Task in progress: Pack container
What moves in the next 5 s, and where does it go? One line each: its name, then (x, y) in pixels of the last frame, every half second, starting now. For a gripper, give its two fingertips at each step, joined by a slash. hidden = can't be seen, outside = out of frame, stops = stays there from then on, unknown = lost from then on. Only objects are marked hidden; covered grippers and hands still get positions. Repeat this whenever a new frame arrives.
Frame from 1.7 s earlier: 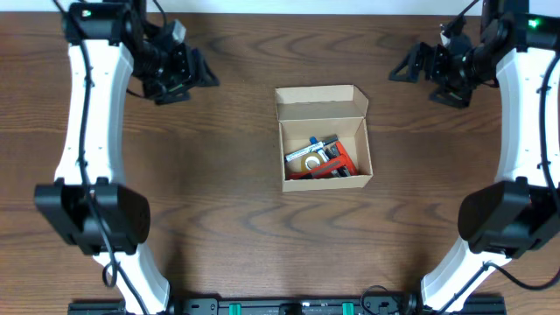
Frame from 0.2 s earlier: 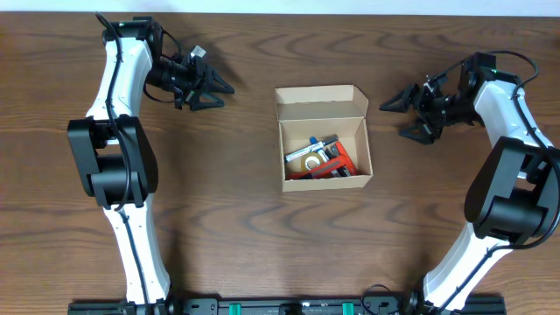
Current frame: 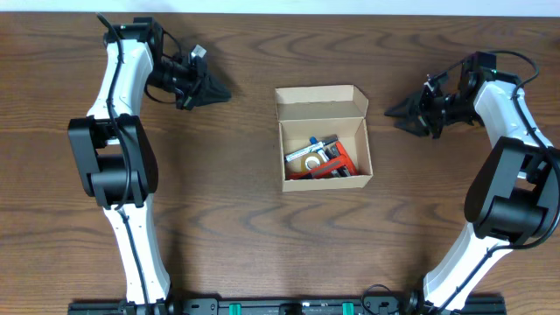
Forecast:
robot's left gripper: (228, 98)/(229, 97) (231, 109)/(231, 109) (237, 106)/(237, 106) (251, 107)/(251, 106) (252, 109)/(252, 108) (254, 123)/(254, 123) (275, 122)/(276, 121) (276, 121)/(276, 121) (279, 115)/(280, 114) (281, 112)/(281, 111) (287, 99)/(287, 98)
robot's right gripper: (388, 115)/(394, 123) (389, 116)/(389, 116) (381, 109)/(381, 109) (358, 109)/(358, 109) (352, 110)/(352, 110) (362, 108)/(362, 108) (361, 108)/(361, 108) (360, 108)/(360, 108) (356, 109)/(356, 109) (355, 102)/(355, 102) (351, 95)/(351, 95)

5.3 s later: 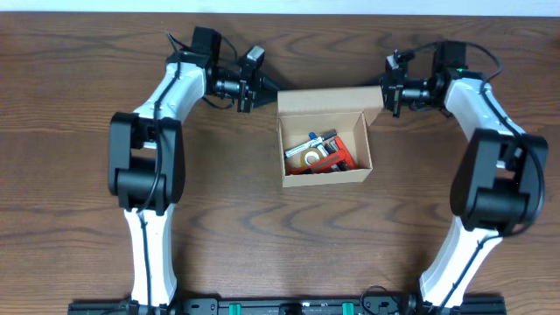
cardboard box with hinged lid: (326, 136) (326, 147) stops
robot's left gripper: (288, 92)/(288, 92) (284, 92)/(284, 91) (243, 113)/(261, 108) (200, 103)/(225, 104) (169, 99)/(199, 102) (167, 100)/(197, 102) (163, 99)/(194, 102) (163, 99)/(194, 102) (162, 97)/(193, 100) (147, 99)/(181, 101) (130, 94)/(185, 98)
robot's right gripper: (354, 88)/(354, 88) (353, 121)/(354, 121) (350, 141)/(381, 154) (367, 129)/(367, 129) (344, 137)/(344, 137) (338, 140)/(338, 140) (339, 156)/(339, 156) (339, 157)/(339, 157) (340, 159)/(340, 159) (341, 148)/(343, 148) (339, 57)/(395, 51)

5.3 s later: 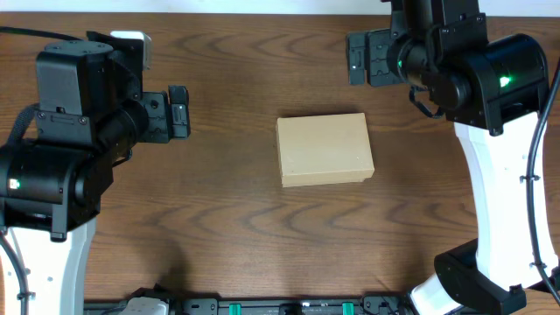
robot's right gripper: (355, 51)/(414, 45) (367, 64)/(427, 58) (368, 67)/(429, 61) (400, 80)/(467, 76) (456, 90)/(523, 103) (446, 142)/(501, 157) (426, 172)/(475, 184) (415, 186)/(461, 196) (415, 178)/(460, 187) (419, 162)/(467, 167) (411, 166)/(458, 171)

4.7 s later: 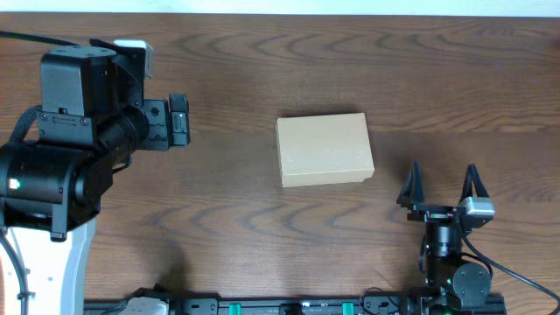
robot's left gripper: (127, 101)/(186, 105) (127, 101)/(186, 105) (127, 101)/(186, 105) (127, 101)/(186, 105) (126, 91)/(186, 96) (53, 51)/(137, 61) (106, 146)/(164, 149) (121, 172)/(173, 175) (133, 182)/(181, 184) (137, 185)/(183, 187) (137, 186)/(183, 186)
robot's right gripper: (418, 162)/(467, 166) (404, 173)/(450, 177) stops

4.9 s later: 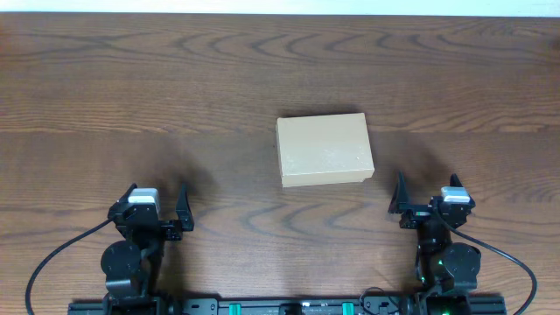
robot's left gripper: (137, 186)/(183, 186) (137, 186)/(183, 186) (137, 186)/(183, 186) (129, 187)/(176, 185) (123, 189)/(170, 185) (103, 170)/(157, 164) (107, 168)/(161, 164) (126, 179)/(174, 177) stops

